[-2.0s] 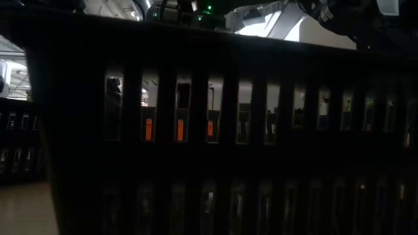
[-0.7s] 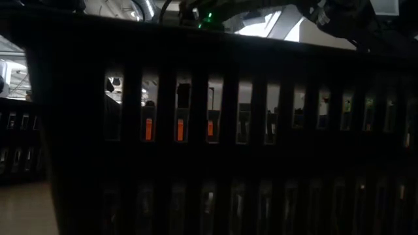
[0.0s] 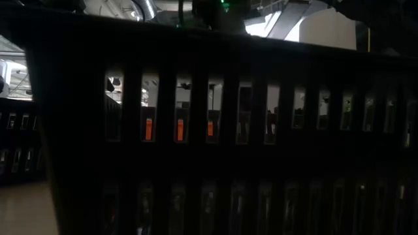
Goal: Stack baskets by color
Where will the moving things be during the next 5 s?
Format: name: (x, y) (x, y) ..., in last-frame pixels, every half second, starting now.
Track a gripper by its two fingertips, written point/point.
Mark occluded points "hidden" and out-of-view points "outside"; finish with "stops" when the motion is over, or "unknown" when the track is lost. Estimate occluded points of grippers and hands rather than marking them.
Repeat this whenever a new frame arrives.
orange basket: (178, 138) (142, 138) (120, 138) (120, 138) (120, 138) (120, 138) (120, 138) (120, 138) (126, 127) (141, 98) (146, 89)
left gripper: (116, 90)/(112, 90) (116, 90)/(113, 90) (113, 88)/(110, 88) (110, 86)/(106, 86) (122, 90)/(112, 90) (129, 103)/(114, 103) (132, 119)/(116, 119) (133, 129)/(122, 129) (133, 120)/(130, 120) (137, 93)/(134, 93) (140, 86)/(137, 86)
right gripper: (235, 127)/(242, 127) (177, 135)/(182, 135) (197, 119)/(202, 119) (265, 92)/(270, 92) (297, 110)/(302, 110) (312, 123)/(317, 123) (313, 129)/(319, 129) stops

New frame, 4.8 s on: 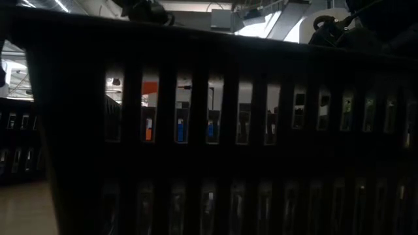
black slotted basket: (26, 140) (26, 140) (26, 140) (26, 140) (26, 140) (26, 140) (48, 140) (76, 141) (98, 141) hidden hidden
orange basket: (149, 80) (142, 104) (136, 127) (136, 129) (135, 134) stops
left gripper: (140, 77)/(137, 77) (140, 100)/(137, 100) (140, 122)/(137, 122) (140, 125)/(137, 125) (145, 121)/(131, 121) (141, 94)/(128, 94) (144, 102)/(133, 102) (149, 120)/(141, 120) (161, 133)/(154, 133) (196, 131)/(186, 131) (231, 128)/(219, 128)
right gripper: (313, 129)/(319, 129) (313, 129)/(319, 129) (313, 129)/(319, 129) (313, 129)/(319, 129) (313, 129)/(319, 129) (313, 129)/(319, 129) (313, 129)/(319, 129) (313, 129)/(319, 129) (312, 124)/(317, 125) (305, 101)/(310, 101) (299, 77)/(303, 78)

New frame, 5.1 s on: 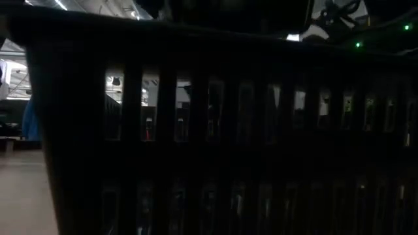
black slotted basket: (235, 140) (261, 147) (263, 147) (263, 147) (263, 147) (263, 147) (263, 147) (263, 147) (263, 147) (255, 147) (253, 147)
left gripper: (238, 127)/(225, 127) (281, 119)/(273, 119) (206, 38)/(198, 37) (120, 65)/(117, 65) (127, 102)/(123, 102) (123, 108)/(120, 109) (120, 113)/(117, 115) (117, 117)/(114, 119) stops
right gripper: (297, 72)/(301, 73) (293, 46)/(295, 49) (283, 46)/(286, 48) (256, 50)/(259, 52) (258, 99)/(263, 100) (253, 124)/(259, 124) (243, 116)/(254, 118) (279, 115)/(300, 116) (303, 121)/(327, 122) (297, 129)/(316, 131) (295, 141)/(307, 144)

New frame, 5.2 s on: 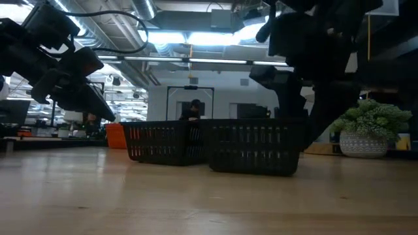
black slotted basket: (253, 147) (249, 125) (245, 102) (235, 95) (247, 104) (250, 105) (250, 109) (253, 119) (253, 129) (252, 134) (251, 138)
left gripper: (116, 119)/(113, 121) (116, 119)/(113, 121) (116, 119)/(113, 121) (116, 119)/(113, 121) (116, 119)/(113, 121) (114, 121)/(112, 123) (111, 124)/(109, 126) (109, 127)/(106, 129) stops
right gripper: (294, 146)/(303, 149) (275, 124)/(282, 127) (256, 102)/(260, 104) (239, 95)/(242, 96) (249, 103)/(252, 104) (253, 104)/(255, 105) (254, 107)/(257, 109) (257, 117)/(260, 119) (258, 124)/(261, 125) (257, 122)/(262, 123) (256, 120)/(262, 122)

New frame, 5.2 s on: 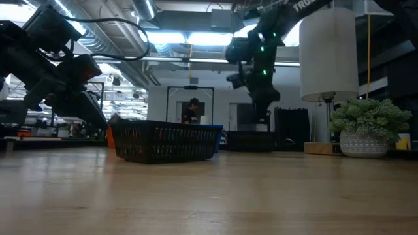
black slotted basket: (165, 142) (165, 142) (165, 142) (172, 133) (199, 105) (236, 97) (248, 121) (248, 131) (249, 137) stops
right gripper: (256, 119)/(263, 121) (216, 120)/(227, 119) (186, 124)/(197, 123) (198, 135)/(203, 136) (222, 114)/(226, 115) (248, 98)/(252, 99) (262, 120)/(265, 122) (262, 128)/(266, 129) (259, 126)/(264, 128) (254, 120)/(258, 122) (262, 129)/(266, 130)

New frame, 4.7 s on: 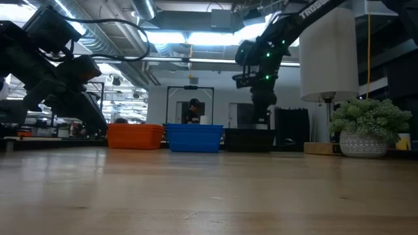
right gripper: (258, 121)/(262, 123) (265, 134)/(268, 134) (271, 137)/(275, 137) (260, 129)/(264, 130) (244, 128)/(248, 128) (239, 132)/(243, 133) (239, 131)/(243, 132) (233, 130)/(237, 131) (211, 134)/(214, 135) (194, 138)/(198, 138) (194, 133)/(197, 134)

